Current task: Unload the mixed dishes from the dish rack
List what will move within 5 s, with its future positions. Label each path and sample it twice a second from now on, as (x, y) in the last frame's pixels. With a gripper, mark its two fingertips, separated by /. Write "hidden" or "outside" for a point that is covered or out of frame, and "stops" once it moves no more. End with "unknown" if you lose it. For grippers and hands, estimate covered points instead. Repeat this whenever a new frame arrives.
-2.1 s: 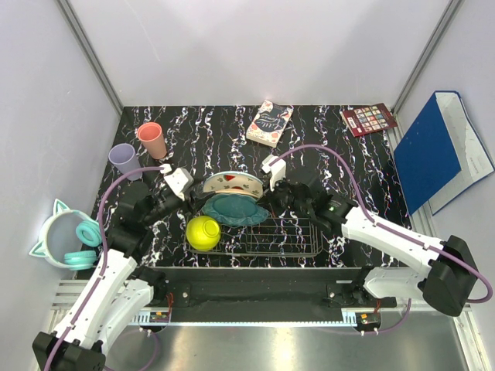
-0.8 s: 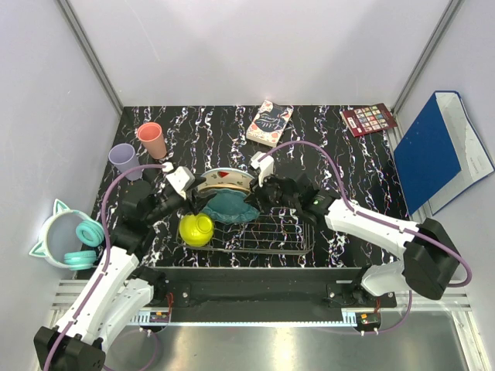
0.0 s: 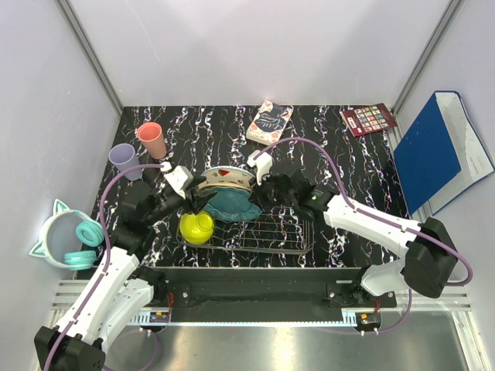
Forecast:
teal scalloped plate: (230, 204) (235, 203) (240, 202) (239, 203) (238, 203) (238, 203) (237, 204) (237, 204) (236, 205) (235, 192) (239, 168)
white watermelon plate: (229, 183) (235, 182) (238, 182) stops
left gripper: (217, 192)/(207, 179) (217, 191)/(207, 178) (217, 191)/(207, 178) (217, 192)/(207, 179) (217, 192)/(207, 179) (217, 194)/(207, 181) (217, 196)/(207, 182) (218, 196)/(208, 182) (219, 196)/(208, 182) (215, 187)/(206, 174) (208, 173)/(193, 161)
right gripper: (249, 199)/(256, 205) (256, 198)/(263, 204) (261, 196)/(268, 203) (258, 198)/(261, 192) (257, 199)/(259, 185) (258, 205)/(261, 193) (252, 210)/(256, 198) (247, 205)/(250, 196) (246, 201)/(249, 195) (246, 188)/(249, 182) (254, 166)/(258, 161)

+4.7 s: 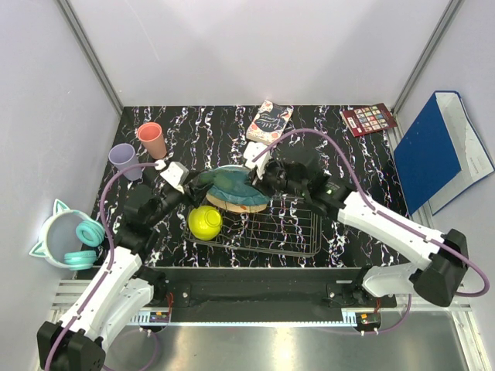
teal scalloped plate: (234, 187) (242, 156) (266, 114) (259, 117) (252, 122) (247, 125) (249, 126) (252, 128) (251, 126) (290, 103) (331, 99)
left gripper: (213, 184)/(205, 172) (204, 166)/(187, 156) (203, 124)/(174, 117) (215, 126)/(192, 122) (227, 129)/(212, 128) (235, 131)/(226, 131) (235, 131)/(230, 131) (240, 129)/(232, 130) (243, 121)/(226, 123) (216, 109)/(209, 125) (216, 135)/(207, 153)
right gripper: (247, 182)/(250, 176) (259, 156)/(262, 152) (279, 115)/(284, 116) (272, 118)/(278, 119) (265, 122)/(272, 124) (260, 125)/(267, 127) (260, 127)/(267, 128) (262, 129)/(269, 131) (263, 131)/(269, 132) (301, 111)/(307, 114) (336, 107)/(342, 111)

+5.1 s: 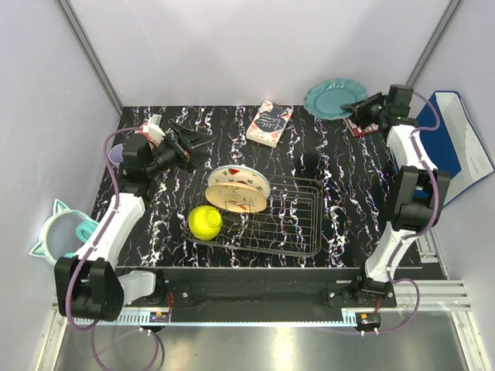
teal scalloped plate: (336, 99) (328, 120) (321, 131) (321, 134) (320, 138) stops
left gripper: (216, 138)/(207, 157) (218, 140)/(209, 158) (220, 142)/(210, 158) (219, 144)/(210, 160) (218, 145)/(209, 162) (220, 158)/(209, 172) (222, 175)/(210, 184) (223, 194)/(210, 194) (228, 191)/(225, 181) (235, 189)/(232, 182) (236, 188)/(235, 184)
right gripper: (340, 107)/(346, 111) (333, 126)/(338, 130) (327, 136)/(333, 140) (331, 137)/(339, 147) (334, 139)/(345, 154) (319, 148)/(332, 162) (296, 160)/(312, 174) (290, 172)/(306, 185) (293, 178)/(310, 193) stops

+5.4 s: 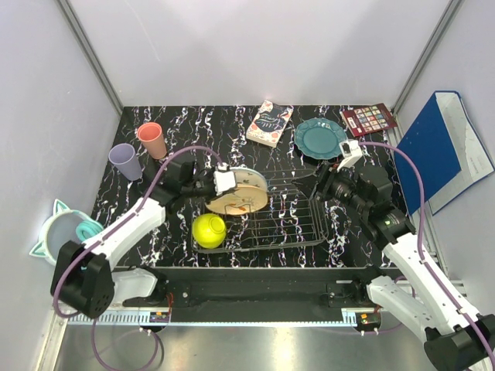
cream plate with bird pattern: (236, 200) (230, 196) (233, 176) (232, 129) (236, 107) (253, 121) (262, 132) (309, 126) (341, 150) (348, 176) (347, 176)
white watermelon plate: (236, 184) (229, 185) stops
left gripper: (236, 190)/(235, 185) (233, 186)/(232, 181) (231, 167)/(230, 162) (222, 122)/(219, 123) (221, 104)/(217, 108) (238, 118)/(233, 121) (247, 128)/(242, 130) (231, 119)/(220, 129) (237, 132)/(224, 142) (240, 149)/(226, 158) (238, 158)/(223, 167)
right gripper: (291, 182)/(308, 196) (290, 181)/(307, 194) (290, 180)/(307, 194) (295, 164)/(312, 179) (297, 140)/(313, 159) (285, 135)/(302, 151) (276, 132)/(287, 140) (319, 129)/(326, 133) (349, 155)/(355, 159) (355, 181)/(360, 185) (354, 181)/(359, 185)

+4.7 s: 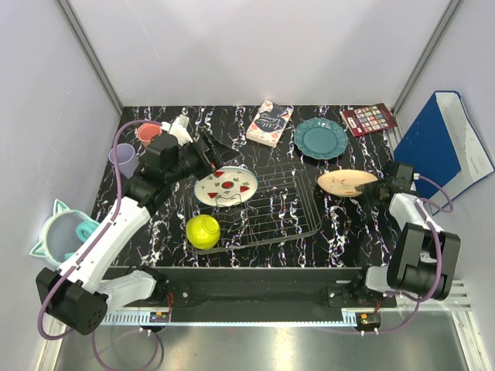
white watermelon plate: (226, 186) (226, 186) (226, 186) (226, 186) (226, 186) (226, 186) (226, 186) (226, 189) (226, 192) (227, 180) (227, 153)
yellow-green bowl: (203, 232) (203, 232) (203, 232) (203, 232) (203, 232) (203, 232) (203, 232) (203, 232) (212, 239) stops
left gripper: (240, 153)/(224, 162) (238, 159)/(222, 169) (238, 158)/(222, 169) (235, 150)/(220, 162) (229, 137)/(216, 151) (221, 162)/(212, 177) (227, 179)/(212, 195) (228, 181)/(216, 191) (227, 181)/(217, 188) (225, 168)/(217, 174) (223, 142)/(216, 147)
right gripper: (355, 188)/(360, 192) (353, 179)/(359, 184) (348, 181)/(355, 195) (343, 173)/(350, 190) (342, 149)/(346, 166) (301, 130)/(316, 140) (281, 138)/(298, 148) (277, 144)/(295, 153) (279, 145)/(296, 154) (282, 143)/(297, 153) (283, 141)/(298, 153)

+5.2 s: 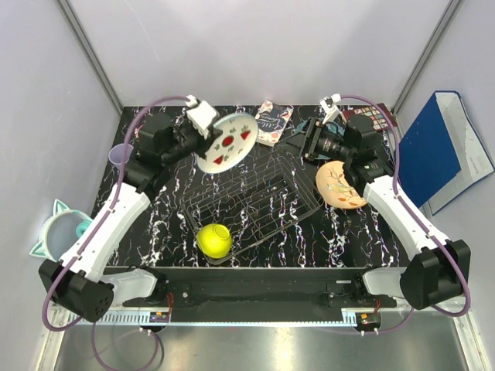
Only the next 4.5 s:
white watermelon plate: (227, 143) (239, 132) (250, 126) (261, 140) (267, 180) (271, 187) (273, 188) stops
left gripper: (222, 132)/(215, 138) (227, 124)/(221, 128) (234, 120)/(229, 124) (243, 123)/(236, 128) (236, 117)/(223, 128) (246, 138)/(231, 148) (265, 174)/(247, 180) (263, 179)/(250, 183) (262, 183)/(253, 185) (261, 188)/(255, 188)
right gripper: (283, 141)/(298, 152) (279, 133)/(296, 144) (274, 128)/(293, 139) (272, 126)/(290, 136) (298, 111)/(312, 120) (300, 115)/(313, 125) (297, 125)/(311, 136) (297, 131)/(311, 141) (298, 136)/(311, 146) (298, 142)/(311, 151)

